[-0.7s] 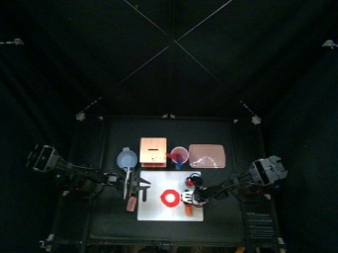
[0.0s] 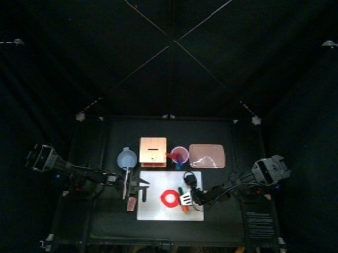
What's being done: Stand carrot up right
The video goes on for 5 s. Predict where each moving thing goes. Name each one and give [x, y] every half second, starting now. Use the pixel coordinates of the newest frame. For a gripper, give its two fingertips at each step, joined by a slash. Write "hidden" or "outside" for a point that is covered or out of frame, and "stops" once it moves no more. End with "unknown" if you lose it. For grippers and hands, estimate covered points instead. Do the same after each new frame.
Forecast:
orange toy carrot with green top: [183, 201] [181, 197] [179, 192] [177, 189] [175, 194] [174, 195] stops
robot's left gripper: [147, 181]/[146, 190] [148, 179]/[147, 188] [149, 174]/[149, 183] [150, 171]/[150, 180] stops
robot's right gripper: [179, 200]/[186, 198] [175, 195]/[180, 189] [171, 197]/[175, 188] [176, 197]/[179, 187] [173, 200]/[175, 191] [170, 201]/[173, 192] stops

